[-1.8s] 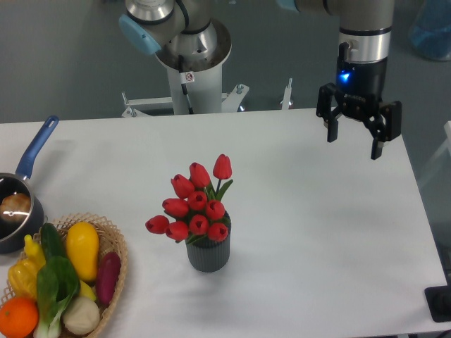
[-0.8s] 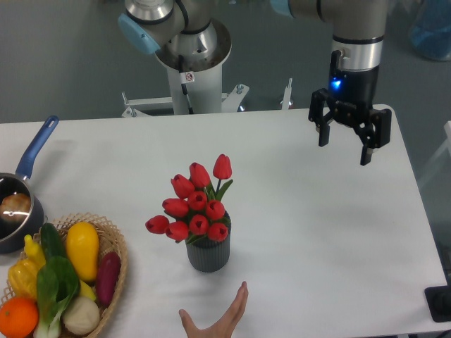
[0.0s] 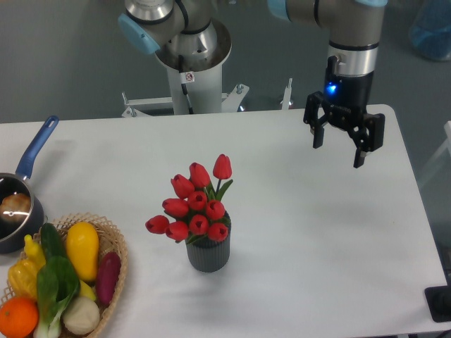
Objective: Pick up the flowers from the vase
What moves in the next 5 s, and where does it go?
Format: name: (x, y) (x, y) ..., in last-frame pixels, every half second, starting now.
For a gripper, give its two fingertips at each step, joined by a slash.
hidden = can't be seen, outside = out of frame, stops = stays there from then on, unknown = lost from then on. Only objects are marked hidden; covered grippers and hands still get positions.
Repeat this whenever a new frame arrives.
gripper: (356, 165)/(318, 147) (353, 168)/(316, 149) (354, 167)/(318, 149) (352, 167)/(319, 147) (353, 166)/(321, 146) (349, 177)/(319, 154) (339, 187)/(311, 163) (339, 190)/(312, 165) (319, 216)/(294, 187) (302, 228)/(272, 200) (287, 232)/(252, 205)

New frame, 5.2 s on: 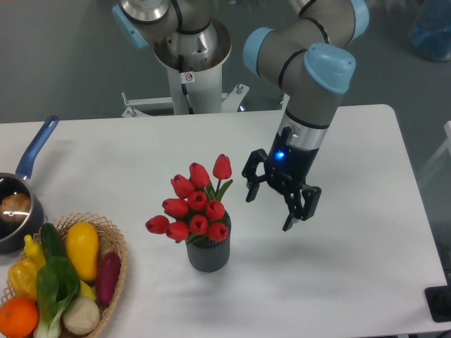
red tulip bouquet: (197, 207) (197, 207) (197, 207) (197, 207) (197, 208) (197, 208) (194, 207) (190, 205) (186, 204) stops
gripper: (283, 228)/(249, 202) (277, 221)/(241, 195) (258, 214)/(223, 188) (236, 217)/(203, 188) (227, 220)/(195, 189) (224, 225)/(194, 194) (214, 230)/(186, 197) (215, 232)/(188, 199) (214, 232)/(187, 199) (205, 230)/(185, 205) (203, 227)/(189, 210)

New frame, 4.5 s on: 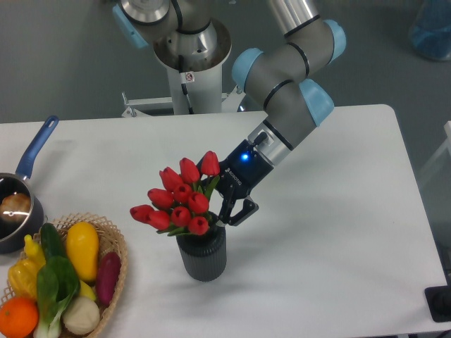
red tulip bouquet: (183, 202) (183, 203) (184, 203) (184, 203) (187, 200) (192, 193) (197, 182) (202, 172) (211, 161) (216, 148) (213, 136)
gripper: (205, 230)/(185, 205) (203, 227)/(189, 210) (202, 226)/(190, 212) (203, 222)/(193, 211) (205, 220)/(195, 209) (208, 215)/(198, 204) (215, 205)/(204, 194) (216, 196)/(204, 184) (225, 187)/(212, 175) (228, 174)/(214, 162) (222, 161)/(208, 148)

